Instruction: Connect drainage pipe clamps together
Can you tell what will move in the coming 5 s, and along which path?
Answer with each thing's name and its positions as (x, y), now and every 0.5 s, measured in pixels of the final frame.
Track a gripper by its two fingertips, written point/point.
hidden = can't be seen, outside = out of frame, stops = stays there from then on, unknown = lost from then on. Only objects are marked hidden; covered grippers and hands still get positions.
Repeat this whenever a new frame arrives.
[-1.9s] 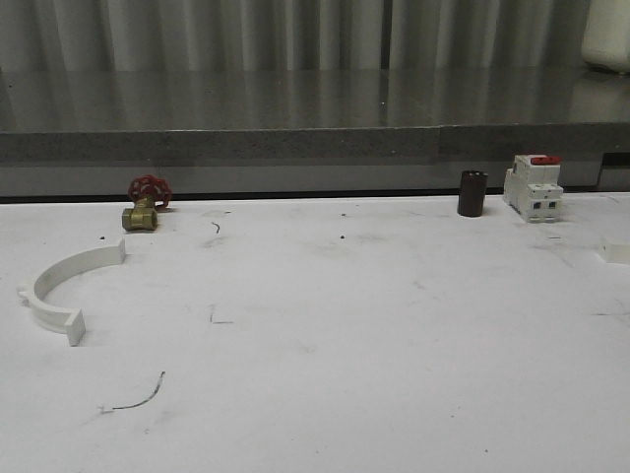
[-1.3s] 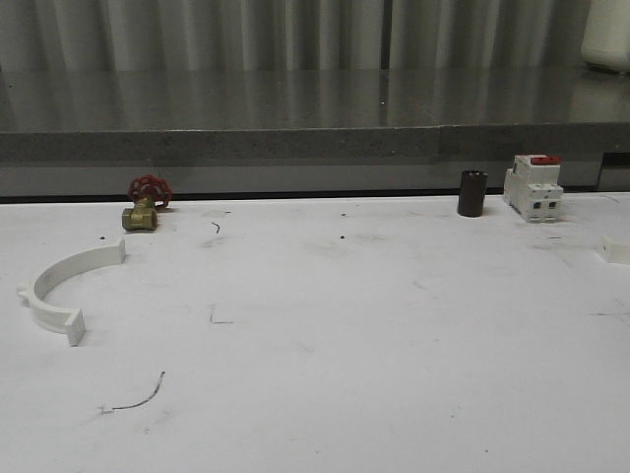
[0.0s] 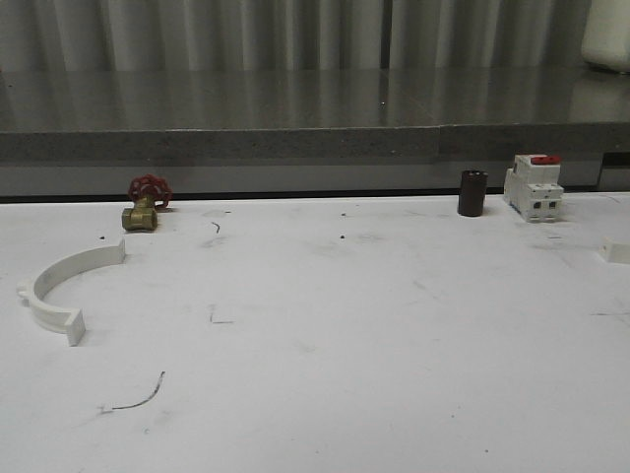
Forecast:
white half-ring pipe clamp: (70, 290) (70, 290) (70, 290) (70, 290) (70, 290) (70, 290) (70, 290) (76, 290) (101, 288) (180, 277) (260, 265)
robot's left gripper: outside outside outside outside outside outside/(34, 273) (7, 309)/(63, 310) (28, 302)/(52, 303) (34, 297)/(55, 297) (66, 252)/(86, 254) (209, 249)/(229, 251)

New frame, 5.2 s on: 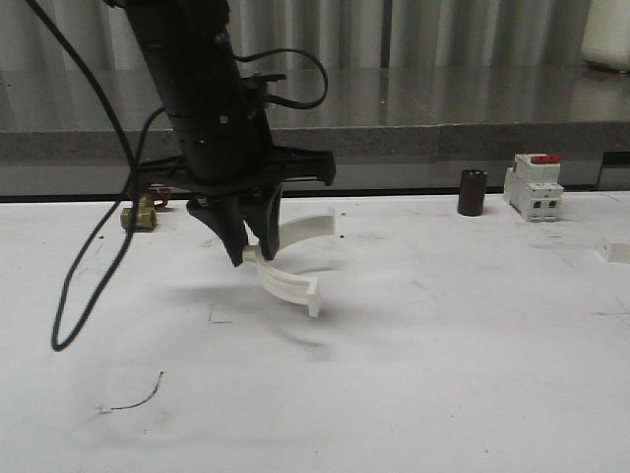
white half-ring pipe clamp: (290, 261) (302, 287) (299, 295) stops
robot's left gripper: (251, 264)/(272, 264) (267, 292)/(288, 292) (256, 293)/(292, 293) (239, 196)/(281, 200) (8, 38)/(53, 39) outside outside outside stops

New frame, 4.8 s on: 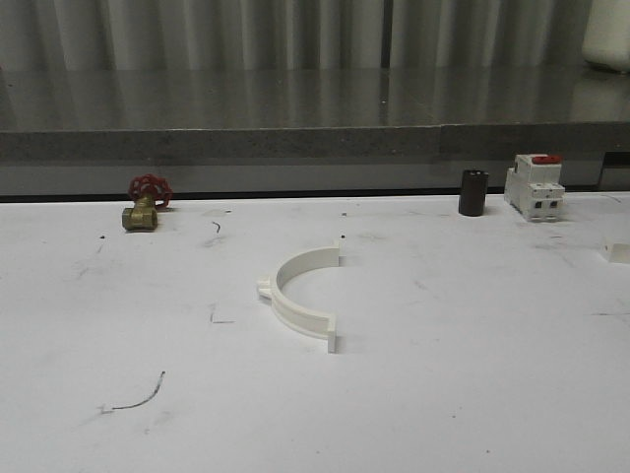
white half-ring pipe clamp: (617, 251) (619, 250) (618, 251) (566, 191) (453, 184) (406, 236) (392, 264) (385, 266) (383, 264) (381, 274) (379, 288)
robot's right gripper: outside outside outside (606, 203)/outside (470, 198)/(501, 200) (425, 250)/(452, 252) (410, 273)/(436, 275) (402, 277)/(428, 279) (399, 274)/(424, 276) (400, 291)/(425, 294) (396, 302)/(421, 305)

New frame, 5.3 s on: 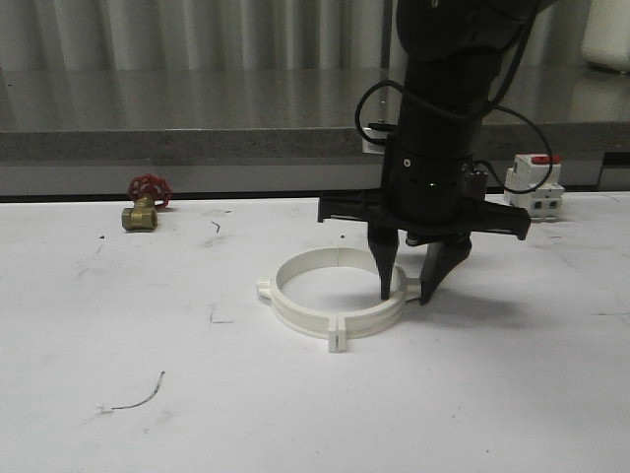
robot's right gripper: (387, 301)/(424, 305) (389, 225)/(430, 229) (510, 10)/(561, 6) outside outside outside outside outside outside outside outside

